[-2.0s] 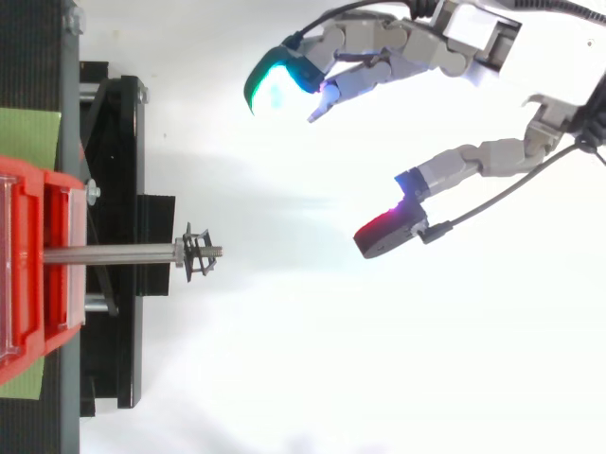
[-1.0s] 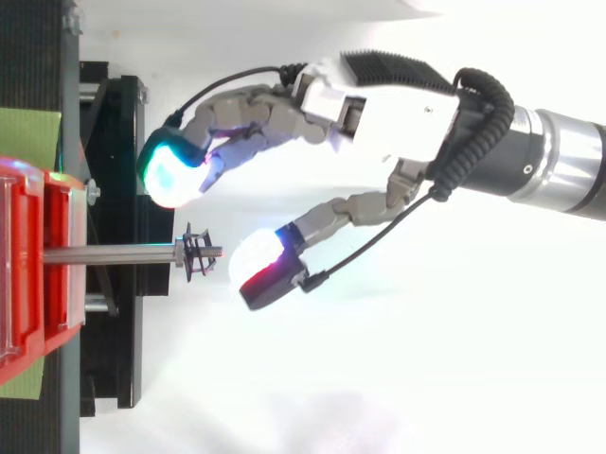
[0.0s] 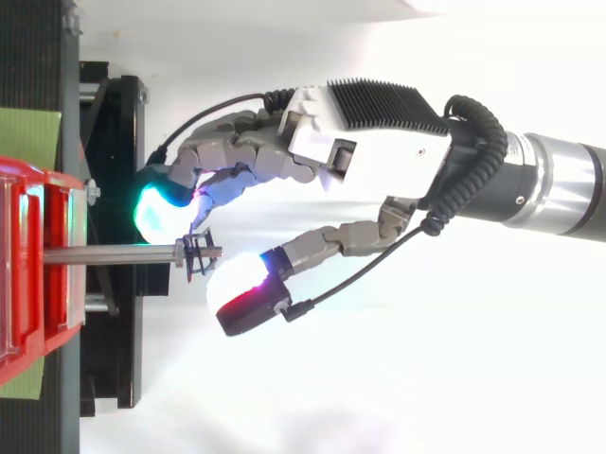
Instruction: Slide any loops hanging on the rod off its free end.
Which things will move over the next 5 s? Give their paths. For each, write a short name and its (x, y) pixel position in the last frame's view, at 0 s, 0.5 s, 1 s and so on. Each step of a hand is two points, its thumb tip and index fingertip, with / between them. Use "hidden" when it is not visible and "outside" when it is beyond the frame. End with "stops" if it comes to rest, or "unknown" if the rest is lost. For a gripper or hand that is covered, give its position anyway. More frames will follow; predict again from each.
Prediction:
robot hand with glowing fingertips: (213, 303)/(163, 239) (217, 292)/(171, 232) (221, 281)/(179, 224) (215, 275)/(174, 220) (232, 263)/(195, 210) (231, 268)/(189, 213) (217, 277)/(172, 223) (213, 283)/(166, 231) (208, 289)/(160, 238) (204, 295)/(168, 265) (209, 278)/(176, 250)

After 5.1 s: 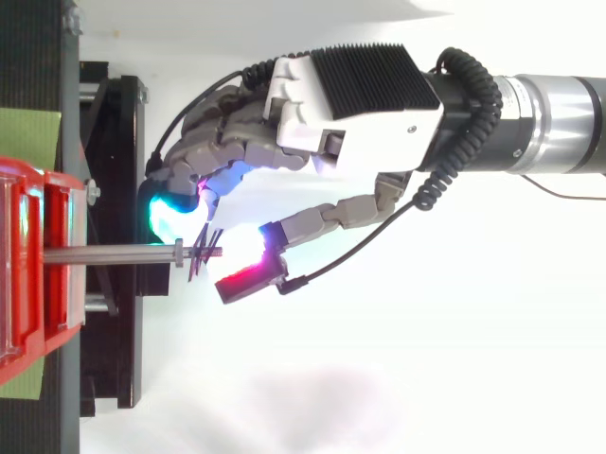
large black rectangular loop: (198, 252) (198, 252) (198, 252) (198, 252) (198, 252) (198, 252) (198, 254) (201, 264) (214, 268) (241, 252) (284, 228)
small black rectangular loop: (212, 248) (211, 249) (211, 249) (211, 249) (211, 249) (212, 248) (213, 249) (215, 258) (231, 263) (261, 249) (298, 231)
small black rectangular loop: (203, 253) (204, 253) (204, 253) (204, 253) (204, 253) (204, 253) (204, 252) (209, 259) (225, 264) (255, 252) (293, 234)
robot hand with glowing fingertips: (211, 273)/(177, 244) (220, 272)/(180, 230) (222, 259)/(187, 223) (219, 273)/(180, 233) (217, 288)/(173, 243) (210, 286)/(169, 252) (203, 279)/(170, 262) (212, 290)/(185, 281) (234, 293)/(208, 286) (261, 278)/(239, 272) (299, 258)/(284, 248)

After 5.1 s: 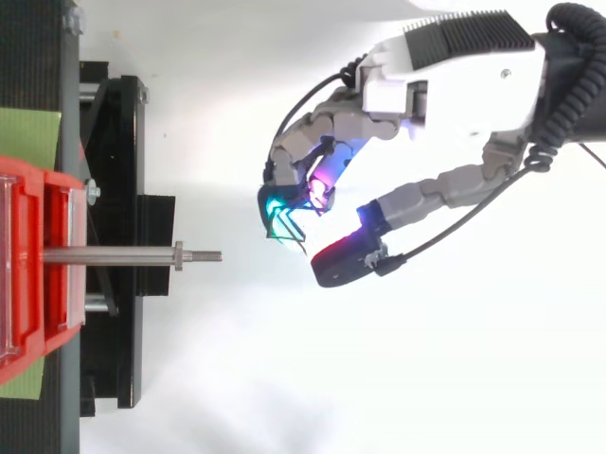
large black rectangular loop: (293, 223) (294, 190) (300, 179) (304, 175) (304, 177) stops
small black rectangular loop: (305, 227) (311, 196) (328, 196) (334, 193) (327, 183) (340, 192) (365, 205) stops
small black rectangular loop: (300, 231) (307, 199) (320, 197) (327, 193) (325, 185) (330, 192) (336, 200) (337, 250) stops
robot hand with glowing fingertips: (307, 253)/(293, 243) (309, 222)/(294, 217) (305, 193)/(297, 208) (306, 187)/(301, 205) (316, 208)/(301, 205) (317, 209)/(301, 205) (305, 187)/(300, 203) (308, 193)/(300, 203) (304, 182)/(300, 203) (301, 182)/(300, 203) (298, 174)/(300, 201)

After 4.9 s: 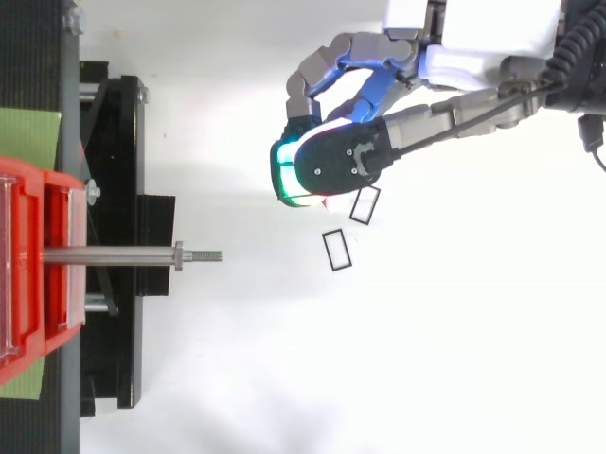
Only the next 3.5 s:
large black rectangular loop: (302, 179) (303, 182) (304, 185) (305, 189) (304, 193) stops
robot hand with glowing fingertips: (298, 172)/(300, 201) (301, 182)/(300, 202) (303, 187)/(301, 203) (304, 191)/(302, 206) (304, 195)/(301, 209) stops

